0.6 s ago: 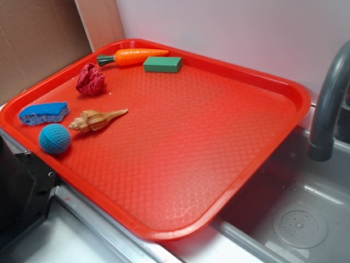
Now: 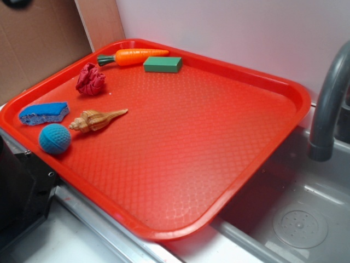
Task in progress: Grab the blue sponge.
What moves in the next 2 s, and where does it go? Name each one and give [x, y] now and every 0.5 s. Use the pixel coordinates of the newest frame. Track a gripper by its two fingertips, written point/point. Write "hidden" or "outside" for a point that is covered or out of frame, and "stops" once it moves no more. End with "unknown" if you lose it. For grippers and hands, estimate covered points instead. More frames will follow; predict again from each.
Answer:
blue sponge: [44, 113] [44, 113] [44, 113] [45, 112] [39, 107]
blue dimpled ball: [55, 139] [55, 139] [55, 139] [55, 139] [66, 141]
robot's right gripper: outside/[23, 7] [23, 67]/[18, 88] [24, 103]/[17, 124] [42, 107]/[38, 128] [46, 114]/[44, 131]

